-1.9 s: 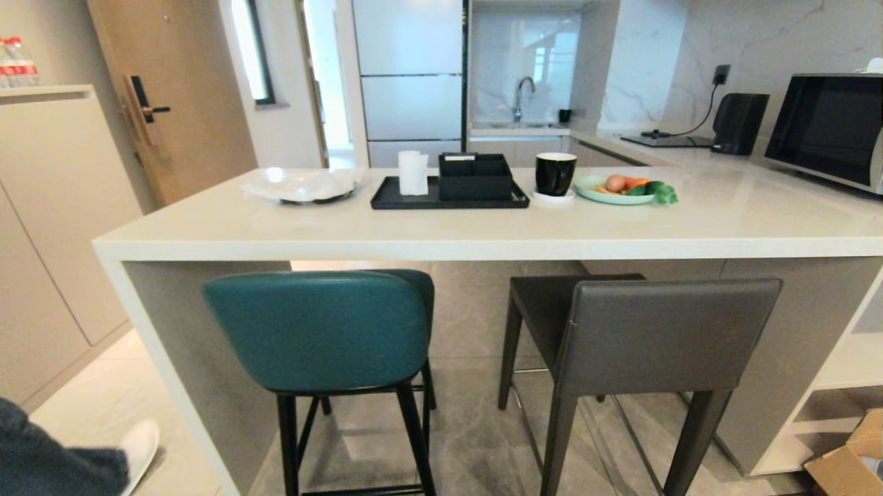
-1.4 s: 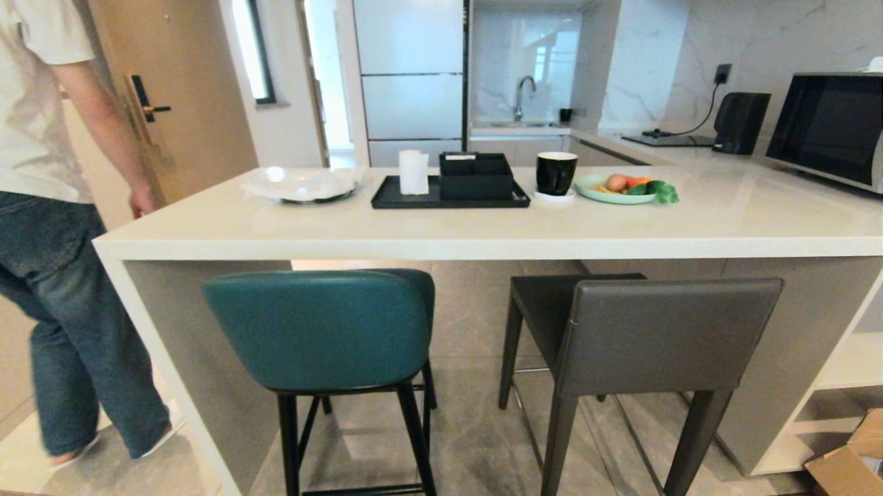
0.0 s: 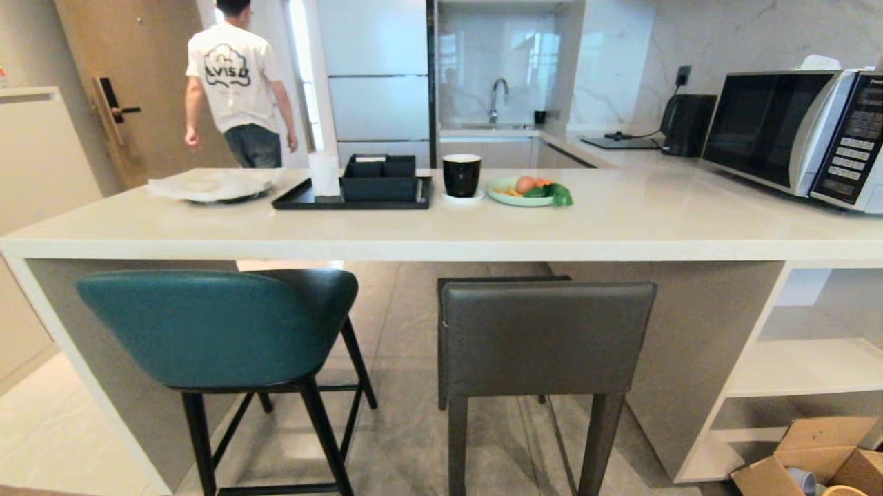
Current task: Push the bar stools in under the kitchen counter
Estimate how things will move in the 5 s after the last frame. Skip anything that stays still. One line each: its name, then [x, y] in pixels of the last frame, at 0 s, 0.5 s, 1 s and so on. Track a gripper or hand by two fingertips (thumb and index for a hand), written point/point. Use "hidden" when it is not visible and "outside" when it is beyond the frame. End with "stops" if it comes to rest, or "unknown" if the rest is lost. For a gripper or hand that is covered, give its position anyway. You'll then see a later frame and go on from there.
gray leather bar stool: [538, 379] [491, 379] [470, 373] [468, 359] [469, 364] [476, 395] [479, 409] [483, 421] stops
hand on the right: [288, 147]/[292, 153] outside [280, 121]/[284, 127] outside outside outside outside outside outside outside outside
robot's left gripper: outside outside outside outside outside outside outside outside outside outside [51, 483]/outside

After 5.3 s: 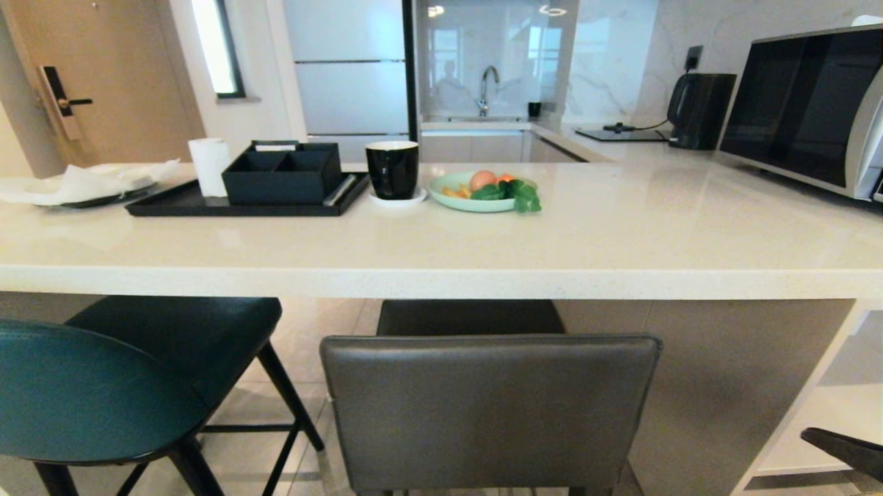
robot's left gripper: [173, 489]/outside [253, 449]/outside [278, 403]/[296, 465] [313, 380]/[330, 433] [324, 366]/[343, 408] [364, 352]/[381, 401] [366, 347]/[390, 393] [375, 357]/[398, 406] [374, 358]/[398, 408] [372, 360]/[396, 412] [368, 365]/[392, 419]
robot's right gripper: [806, 488]/[818, 404] [700, 446]/[710, 380] [662, 431]/[666, 376] [629, 413]/[634, 364] [614, 399]/[617, 354] [598, 410]/[593, 359] [589, 413]/[582, 360] [589, 415]/[582, 362] [589, 414]/[581, 360] [588, 415]/[581, 361] [589, 425]/[580, 367]

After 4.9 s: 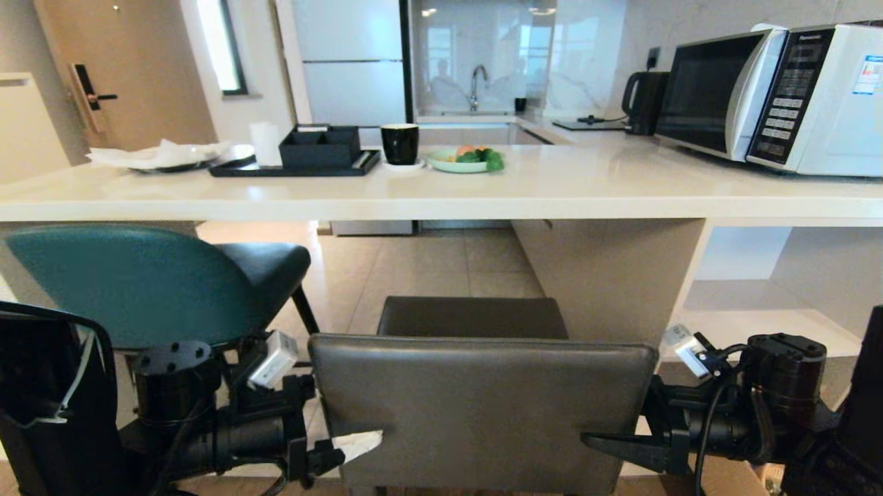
robot's left gripper: [369, 363]/[393, 416] [367, 365]/[391, 419] [367, 364]/[391, 420] [342, 385]/[367, 440] [271, 356]/[304, 397] [160, 340]/[225, 358] [68, 303]/[176, 292] [12, 287]/[136, 277] outside outside outside
robot's right gripper: [588, 423]/[580, 366] [590, 427]/[581, 368] [592, 427]/[581, 367] [609, 435]/[599, 377] [678, 413]/[675, 371] [724, 345]/[768, 330] [784, 273]/[873, 283] [839, 257]/outside outside outside outside

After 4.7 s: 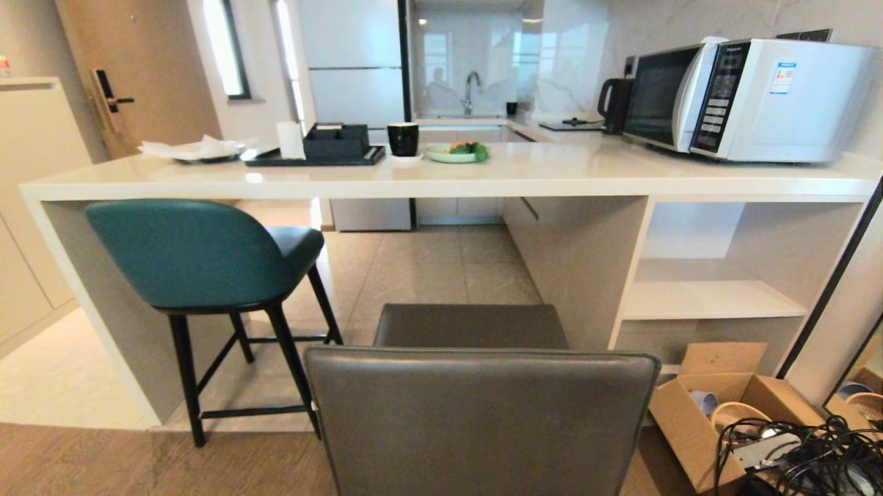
gray leather bar stool: [477, 434] [477, 434] [477, 434] [477, 434] [477, 434] [477, 434] [477, 434] [477, 434] [477, 434] [472, 412] [505, 409]

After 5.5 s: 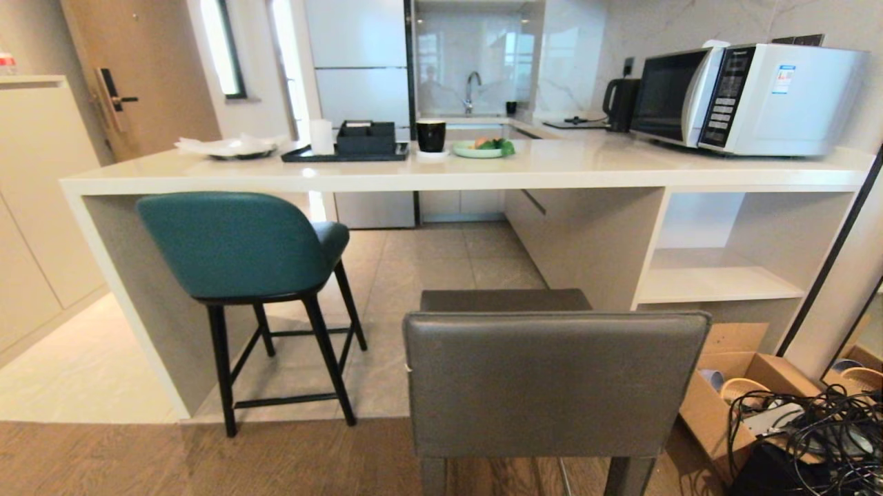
gray leather bar stool: [542, 406] [603, 406] [659, 405] [696, 405] [731, 405] [761, 403] [775, 402] [787, 416] [800, 432] [809, 451] [818, 466]

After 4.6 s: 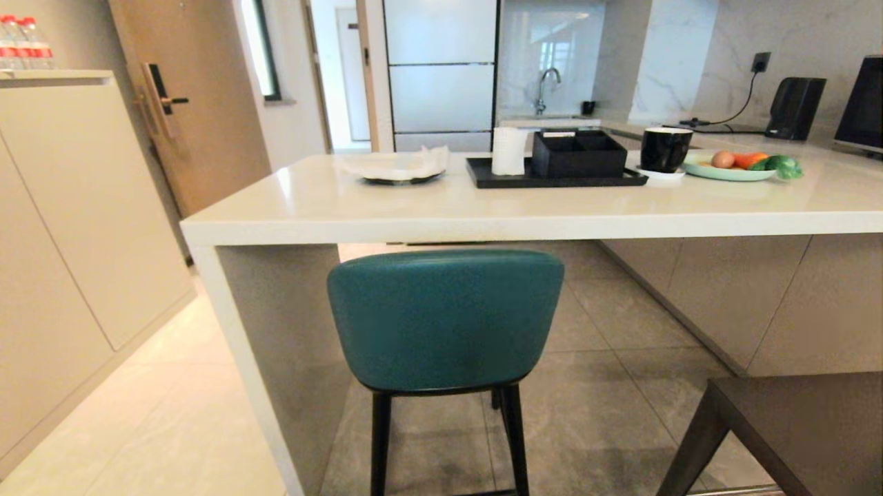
robot's left gripper: outside outside outside outside outside outside [156, 341]/[213, 377] [222, 337]/[246, 377] [270, 329]/[290, 361] [302, 316]/[326, 343] [313, 314]/[336, 341]
robot's right gripper: outside outside outside outside outside outside [774, 350]/[835, 313] [667, 369]/[703, 326] [597, 368]/[629, 327] [570, 335]/[602, 302] [553, 322]/[577, 287]

